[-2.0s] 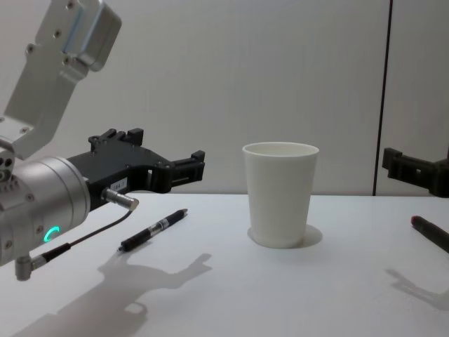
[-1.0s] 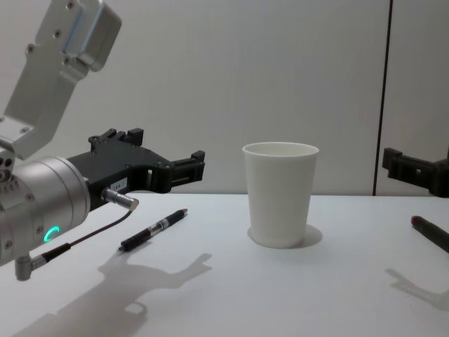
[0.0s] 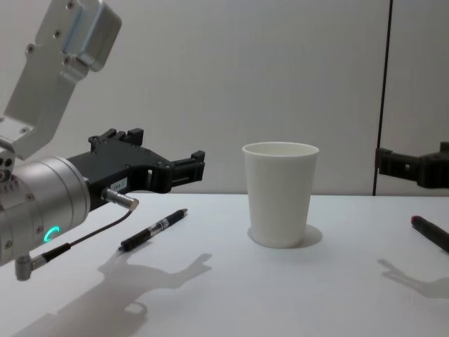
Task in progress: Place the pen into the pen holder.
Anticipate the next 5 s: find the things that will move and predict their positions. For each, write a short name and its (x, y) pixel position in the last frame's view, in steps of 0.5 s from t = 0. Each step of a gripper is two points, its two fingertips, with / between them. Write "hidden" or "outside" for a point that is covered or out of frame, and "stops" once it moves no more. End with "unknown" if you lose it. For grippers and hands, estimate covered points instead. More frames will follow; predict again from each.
right gripper: (380, 159)/(445, 152) (390, 144)/(448, 140) (406, 155)/(448, 152) (398, 180)/(447, 176) (390, 206)/(446, 201) (388, 220)/(445, 216) (389, 227)/(445, 222) (392, 229)/(443, 223) (395, 229)/(439, 224) (398, 230)/(436, 225) (400, 229)/(432, 225)

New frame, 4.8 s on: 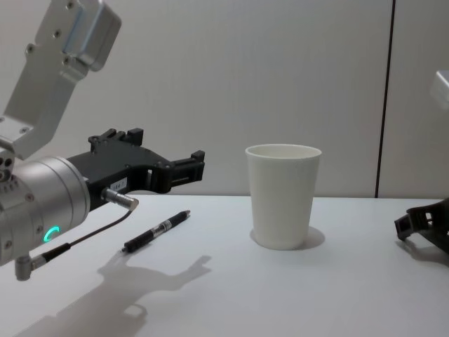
black marker with red ends: (441, 239) (441, 239) (440, 241) (437, 241) (429, 230) (415, 172) (404, 115) (388, 83) (346, 75) (300, 61) (279, 67)
right gripper: (399, 230)/(434, 225) (402, 229)/(430, 225) (405, 227)/(426, 225) (410, 226)/(423, 224) (401, 210)/(415, 208) (387, 148)/(401, 147) (377, 89)/(392, 88) (362, 57)/(378, 55) (322, 49)/(337, 47) (276, 37)/(292, 34) (253, 45)/(270, 42)

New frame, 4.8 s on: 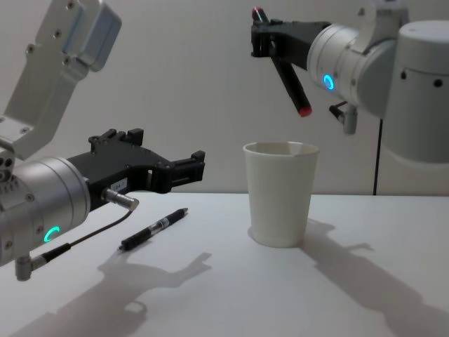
black marker with red ends: (281, 61) (277, 76) (274, 92) (270, 112) (266, 139) (262, 166) (262, 171) stops
right gripper: (255, 39)/(272, 35) (250, 55)/(268, 51) (246, 72)/(264, 68) (246, 78)/(271, 73) (253, 69)/(293, 61) (260, 60)/(315, 50) (284, 52)/(344, 42) (313, 44)/(373, 36) (336, 83)/(398, 74) (361, 120)/(425, 112) (382, 151)/(447, 144)

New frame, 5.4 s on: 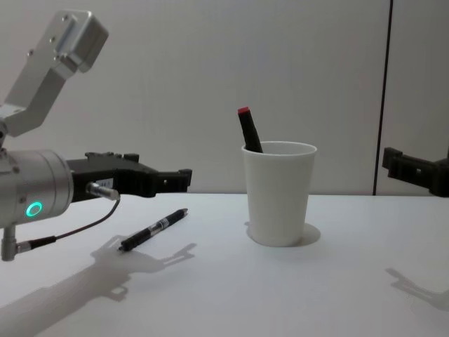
left gripper: (187, 178)/(133, 162) (173, 203)/(122, 188) (166, 221)/(116, 208) (162, 233)/(112, 221) (160, 237)/(112, 227) (157, 238)/(114, 228) (155, 238)/(117, 229) (153, 237)/(119, 229) (151, 237)/(121, 230) (149, 236)/(124, 230) (147, 235)/(126, 231)

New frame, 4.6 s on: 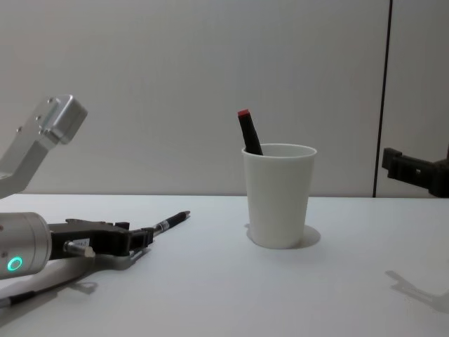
black ballpoint pen: (153, 232) (150, 231) (146, 231) (144, 223) (141, 209) (140, 184) (154, 107) (169, 54) hidden hidden hidden
left gripper: (149, 236)/(124, 230) (146, 235)/(127, 231) (143, 235)/(129, 231) (141, 226)/(128, 223) (139, 213)/(126, 210) (137, 189)/(124, 185) (149, 114)/(134, 110) (186, 37)/(170, 35) (228, 0)/(211, 0) (245, 0)/(227, 0) (249, 0)/(231, 0)
right gripper: (389, 159)/(448, 155) (389, 159)/(448, 155) (389, 159)/(448, 155) (389, 159)/(448, 155) (389, 159)/(448, 155) (389, 159)/(448, 155) (387, 158)/(448, 154) (373, 147)/(436, 145) (341, 100)/(397, 110) (326, 32)/(360, 55) (350, 0)/(359, 21)

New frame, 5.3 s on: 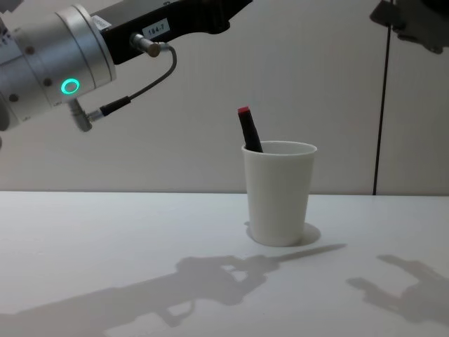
left gripper: (248, 0)/(231, 0) (253, 0)/(236, 0) (259, 0)/(241, 0) (257, 0)/(239, 0) (254, 0)/(237, 0) (253, 0)/(236, 0) (253, 0)/(235, 0) (254, 0)/(235, 0) (254, 0)/(235, 0) (273, 0)/(216, 0) (288, 0)/(206, 0)
right gripper: (372, 0)/(377, 13) (373, 0)/(378, 7) (375, 0)/(379, 1) (353, 0)/(358, 0) (321, 1)/(325, 0) (304, 1)/(309, 0) (293, 0)/(299, 0) (290, 0)/(294, 0) (289, 0)/(293, 0) (288, 0)/(293, 0) (300, 0)/(304, 0)

